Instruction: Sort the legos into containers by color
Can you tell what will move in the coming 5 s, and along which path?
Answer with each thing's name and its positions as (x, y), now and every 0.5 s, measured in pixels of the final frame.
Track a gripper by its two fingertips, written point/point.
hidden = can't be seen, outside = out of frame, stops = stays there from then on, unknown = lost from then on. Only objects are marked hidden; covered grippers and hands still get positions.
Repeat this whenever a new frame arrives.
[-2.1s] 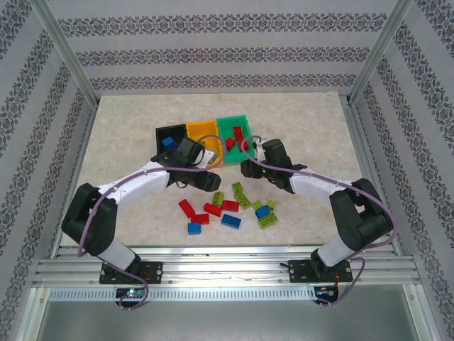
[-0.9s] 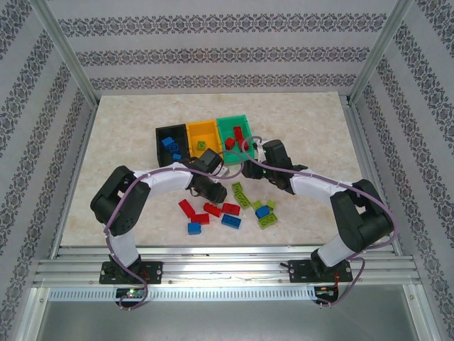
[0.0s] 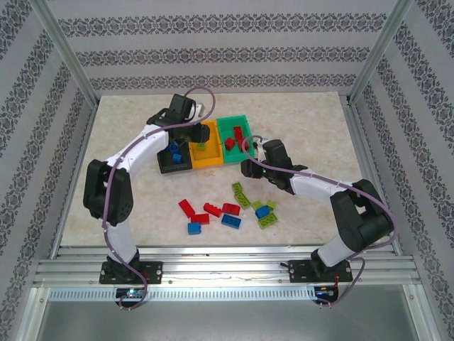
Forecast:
small lime green lego brick: (237, 188) (237, 188) (237, 188) (237, 188) hidden hidden (204, 148) stops
robot's left gripper: (197, 134)/(206, 135) (193, 144)/(206, 145) (189, 163)/(201, 165) (182, 168)/(193, 168) (177, 172)/(189, 172) (177, 170)/(188, 170) stops
robot's right gripper: (243, 165)/(254, 164) (241, 164)/(252, 163) (233, 170)/(244, 168) (228, 178)/(238, 175) (233, 186)/(242, 184) (216, 166)/(223, 164) (203, 142)/(215, 140) (226, 175)/(237, 172) (234, 200)/(245, 196) (238, 202)/(250, 198) (236, 198)/(244, 196)

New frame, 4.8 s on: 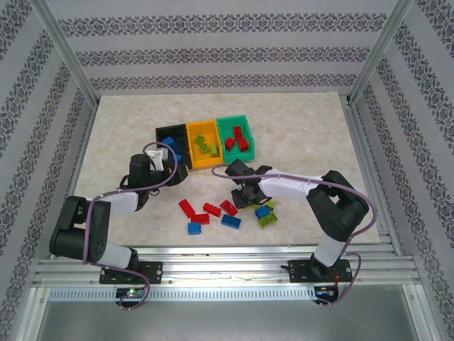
long lime green lego brick: (244, 201) hidden hidden (207, 140) stops
robot's right gripper: (240, 202)/(247, 200) (213, 171)/(220, 169) (208, 134)/(216, 133) (208, 140)/(219, 138) (229, 171)/(241, 168) (255, 199)/(267, 199) (267, 203)/(281, 206) (263, 203)/(276, 207) (262, 198)/(271, 201) (219, 155)/(227, 156) (202, 129)/(212, 131)

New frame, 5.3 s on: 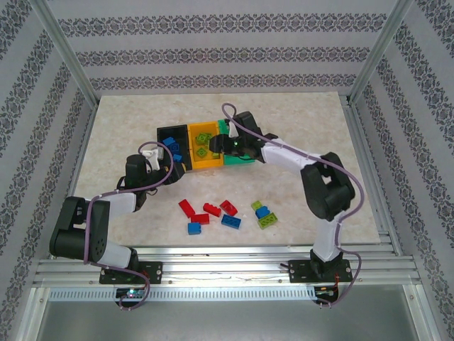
small lime green lego brick: (257, 205) (257, 205) hidden hidden hidden hidden hidden hidden (207, 149) stops
robot's right gripper: (211, 146)/(221, 148) (238, 183)/(250, 182) (248, 206)/(262, 202) (250, 208)/(261, 204) (248, 205)/(256, 202) (223, 177)/(231, 174) (206, 142)/(214, 141) (207, 146)/(217, 144) (221, 172)/(232, 169) (238, 198)/(250, 195) (257, 212)/(271, 210)

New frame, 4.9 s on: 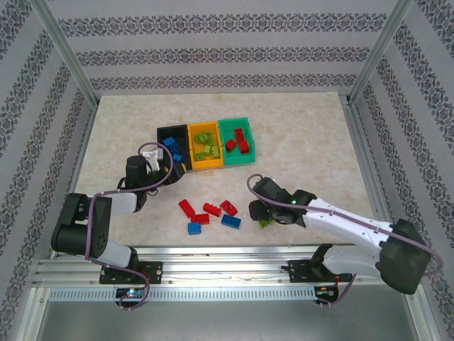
small blue lego brick: hidden hidden (262, 212) (258, 208) hidden hidden hidden (253, 202) stops
robot's right gripper: (254, 210)/(268, 207) (256, 223)/(271, 220) (265, 217)/(283, 216) (256, 217)/(274, 215) (247, 218)/(265, 214) (244, 222)/(261, 217) (245, 221)/(259, 217) (222, 187)/(235, 184) (197, 141)/(210, 140) (194, 140)/(208, 139) (192, 140)/(209, 139)

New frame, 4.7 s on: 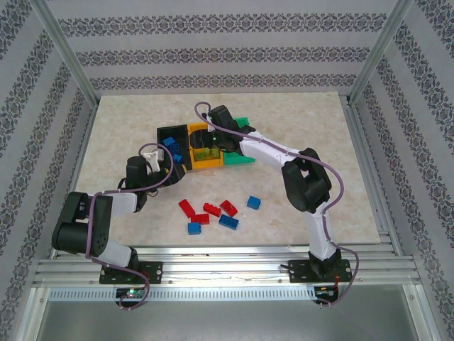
robot's left gripper: (176, 170)/(185, 168) (176, 170)/(185, 168) (176, 171)/(185, 168) (174, 168)/(183, 166) (184, 172)/(195, 174) (222, 187)/(233, 194) (238, 196)/(248, 204) (249, 199)/(260, 209) (246, 196)/(259, 209) (247, 195)/(262, 208) (253, 200)/(263, 209)
robot's right gripper: (194, 140)/(208, 139) (194, 141)/(211, 140) (210, 155)/(228, 152) (242, 171)/(260, 170) (253, 163)/(270, 164) (266, 167)/(282, 170) (269, 163)/(284, 167) stops

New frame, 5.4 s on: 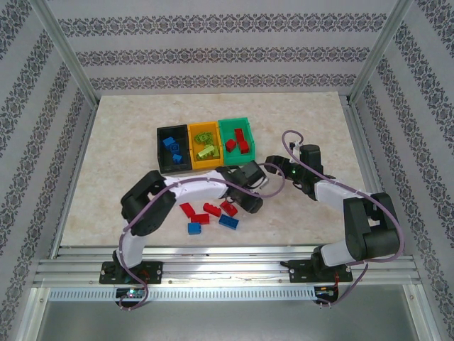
small blue lego brick: hidden (255, 200) (255, 200) (255, 200) (255, 200) (254, 200) hidden hidden (180, 152) stops
robot's left gripper: (246, 198)/(255, 205) (209, 168)/(221, 171) (242, 186)/(254, 193) (250, 190)/(261, 199) (253, 194)/(259, 201) (251, 194)/(257, 200) (224, 166)/(232, 170) (173, 139)/(182, 141) (176, 139)/(191, 141) (206, 188)/(218, 195) (217, 210)/(230, 218)

